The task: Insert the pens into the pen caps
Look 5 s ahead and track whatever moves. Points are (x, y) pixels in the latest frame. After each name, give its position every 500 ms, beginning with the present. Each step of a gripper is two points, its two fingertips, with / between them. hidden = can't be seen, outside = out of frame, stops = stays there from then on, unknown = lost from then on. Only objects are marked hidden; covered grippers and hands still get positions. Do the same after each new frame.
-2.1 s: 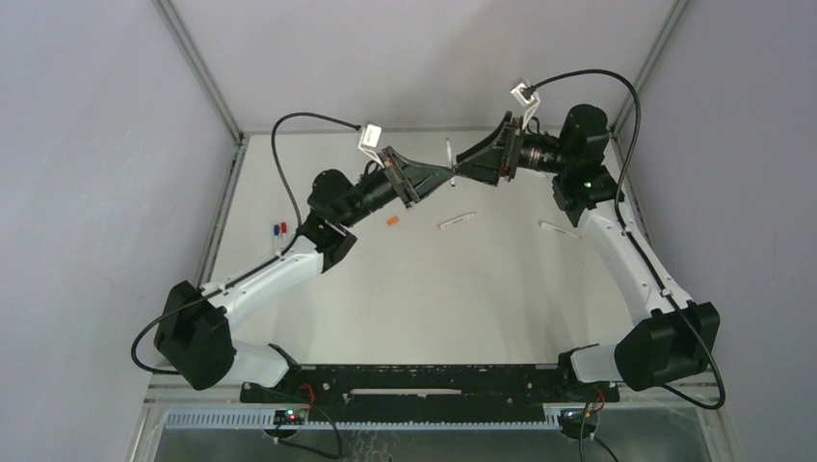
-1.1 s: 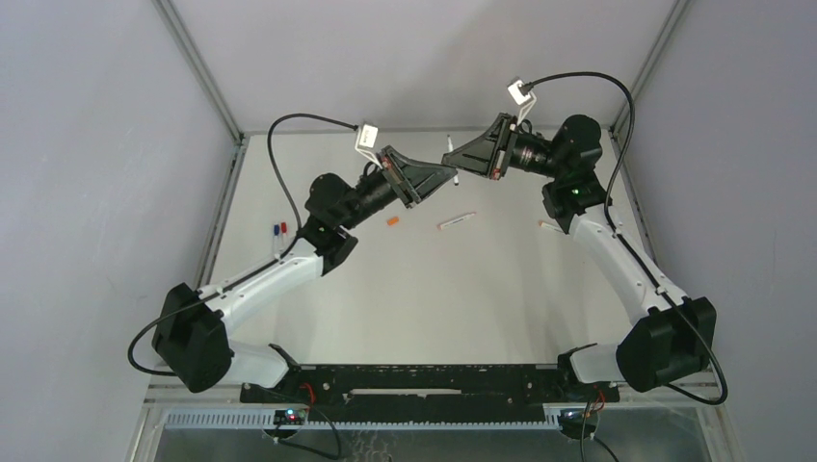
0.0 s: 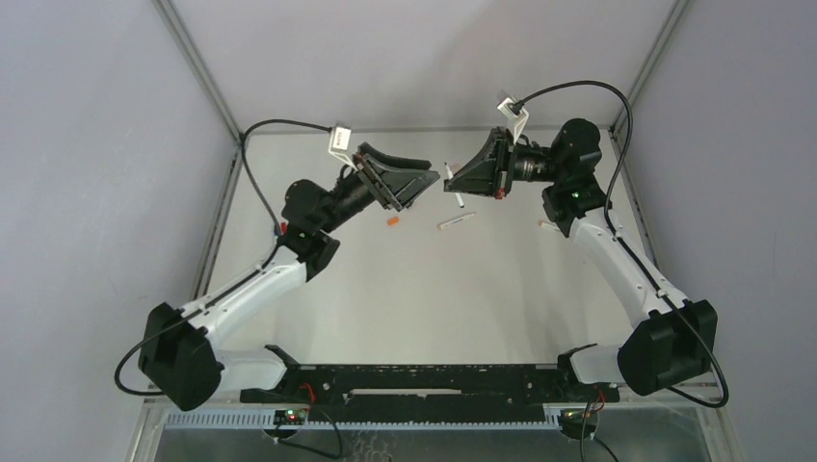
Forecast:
white pen with black tip: (453, 185) (453, 186) (452, 182) (451, 178) (453, 177) (466, 183) (504, 202) (525, 219) stops
robot's left gripper: (429, 164)/(436, 174) (443, 165)/(443, 170) (451, 170)/(451, 170) (448, 160)/(448, 160) (446, 155)/(446, 155) (407, 157)/(416, 161) (384, 185)/(407, 181) (392, 185)/(411, 183) (405, 194)/(417, 194) (407, 201)/(415, 201) (411, 201)/(413, 200)
robot's right gripper: (445, 186)/(445, 186) (443, 187)/(443, 187) (442, 187)/(442, 187) (440, 188)/(439, 181) (435, 185)/(435, 185) (455, 196)/(455, 196) (496, 209)/(496, 209) (516, 228)/(516, 228) stops

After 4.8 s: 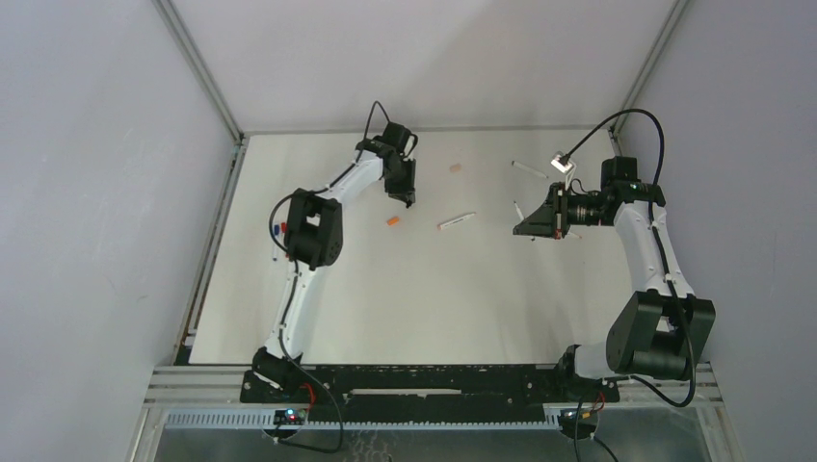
white pen with black tip: (523, 221) (523, 221) (522, 221) (521, 222) (520, 222) (520, 222) (520, 222) (519, 220) (514, 206) (509, 192) (481, 194)
black pen cap: (410, 202) (409, 209) (401, 245) (388, 264) (384, 265) (383, 265) (383, 265) (384, 261) (393, 228) (402, 195) (409, 164)
robot's left gripper: (408, 201)/(415, 201) (411, 201)/(412, 202) (402, 247)/(404, 248) (388, 262)/(390, 263) (381, 263)/(388, 265) (383, 261)/(389, 263) (380, 267)/(386, 269) (385, 261)/(390, 263) (388, 261)/(388, 261) (406, 194)/(406, 194) (405, 148)/(405, 148)
robot's right gripper: (516, 229)/(516, 229) (515, 228)/(515, 228) (515, 229)/(515, 229) (512, 230)/(512, 230) (511, 231)/(511, 231) (511, 231)/(511, 231) (511, 231)/(511, 231) (511, 231)/(511, 231) (511, 231)/(511, 231) (508, 200)/(508, 200) (469, 201)/(469, 201)

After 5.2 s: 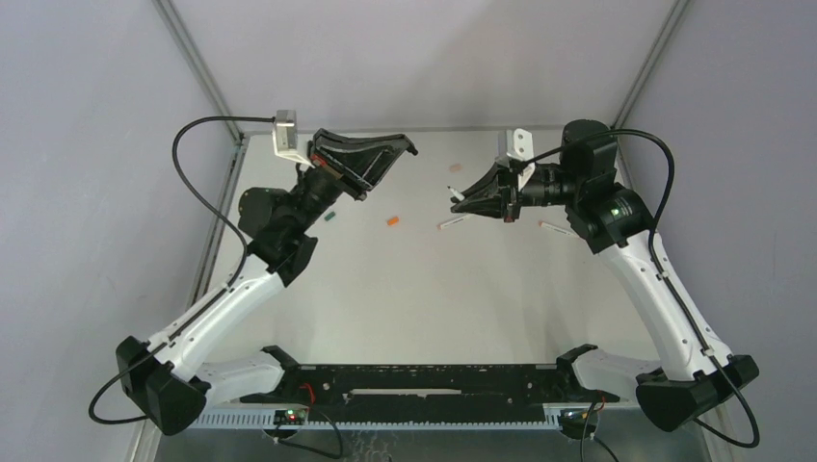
white pen with black tip: (462, 199) (453, 186) (447, 186) (442, 187) (442, 188) (442, 188) (442, 188) (442, 189) (440, 190) stops
black pen cap: (412, 148) (419, 156) (424, 158) (426, 160) (426, 162) (426, 162) (427, 163) (427, 167) (426, 171) stops
robot's left gripper: (404, 140)/(404, 140) (411, 146)/(411, 146) (416, 149)/(416, 149) (420, 152)/(420, 152) (420, 154)/(420, 154) (421, 155)/(421, 155) (422, 156)/(422, 156) (424, 162)/(424, 162) (426, 171)/(426, 171) (425, 170)/(425, 170) (421, 174)/(424, 181)
robot's right gripper: (451, 203)/(451, 203) (440, 192)/(440, 192) (434, 196)/(434, 196) stops

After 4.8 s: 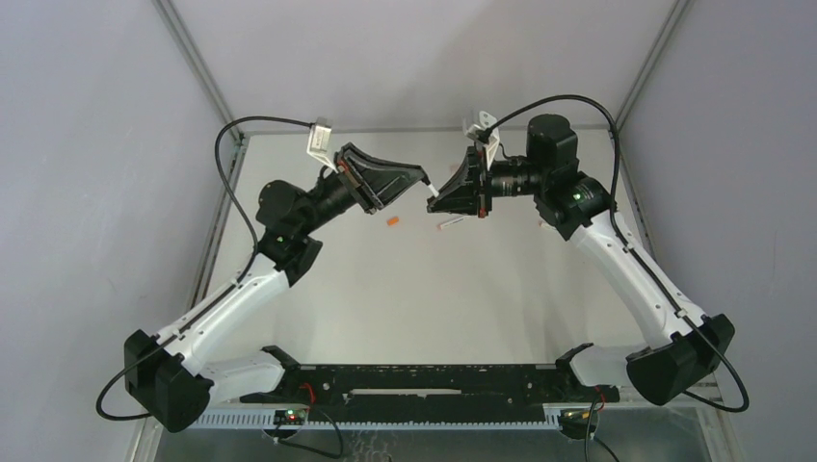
white pen with black tip: (437, 195) (442, 194) (443, 193) (441, 194) (440, 194) (439, 194) (429, 195) (387, 215) (336, 237) (308, 243) (296, 249)
black pen cap: (424, 177) (430, 175) (431, 172) (431, 173) (430, 173) (429, 173) (418, 173) (380, 195) hidden (304, 231) (293, 235)
robot's left gripper: (421, 171)/(422, 174) (417, 183)/(421, 194) (416, 183)/(417, 202) (433, 191)/(434, 204) (435, 189)/(436, 200) (440, 186)/(440, 189) (440, 187)/(440, 187) (385, 197)/(385, 197) (335, 236)/(335, 236) (305, 236)/(305, 236) (292, 241)/(298, 239)
robot's right gripper: (426, 204)/(426, 204) (432, 202)/(432, 202) (432, 203)/(432, 203) (429, 206)/(429, 206) (428, 206)/(428, 206) (427, 207)/(427, 207) (427, 217)/(428, 198) (461, 221)/(467, 201) (504, 220)/(516, 208) (516, 228)/(529, 218) (516, 229)/(529, 219)

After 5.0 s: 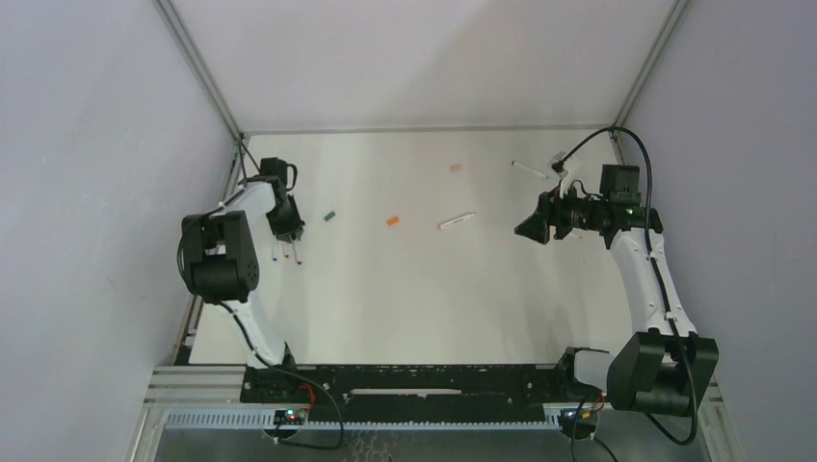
white pen with orange tip: (456, 221) (456, 221) (456, 221) (456, 221) (456, 221) (456, 221) (456, 221) (456, 221) (452, 222) (446, 223) (420, 194)
robot's left gripper: (292, 241)/(298, 239) (292, 210)/(299, 208) (289, 167)/(306, 162) (286, 174)/(309, 168) (294, 161)/(329, 164) (391, 188)/(411, 196) (431, 203)/(448, 211) (442, 219)/(453, 223) (448, 228)/(452, 230) (442, 233)/(442, 233) (413, 199)/(413, 199)
robot's right gripper: (516, 229)/(529, 219) (514, 228)/(527, 219) (521, 215)/(533, 208) (524, 210)/(535, 207) (519, 214)/(531, 211) (513, 222)/(525, 218) stops

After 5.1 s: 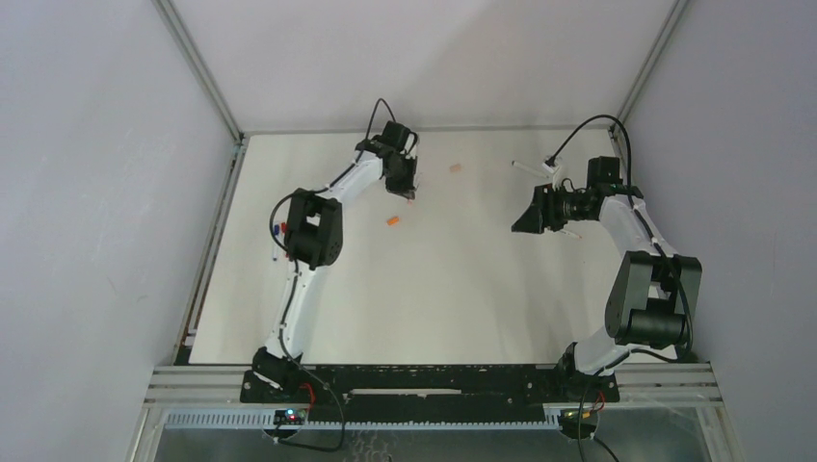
white pen with orange tip: (415, 189) (428, 185) (426, 201) (443, 232) (447, 239) (447, 239) (451, 237) (466, 222) (483, 193) (481, 173) (479, 171)
robot's left gripper: (414, 197)/(414, 197) (427, 194)/(427, 194) (425, 214)/(425, 214) (435, 241)/(447, 239) (401, 220)/(413, 220) (369, 213)/(383, 213) (358, 216)/(373, 216) (357, 215)/(372, 215) (357, 216)/(372, 216) (358, 221)/(374, 221) (361, 214)/(379, 214)
robot's right gripper: (512, 227)/(523, 224) (514, 226)/(524, 223) (499, 230)/(509, 227) (466, 234)/(478, 234) (450, 243)/(460, 243) (441, 239)/(455, 240) (445, 248)/(451, 248) (471, 238)/(473, 238) (485, 202)/(486, 202) (481, 181)/(483, 180) (477, 179)/(484, 176)

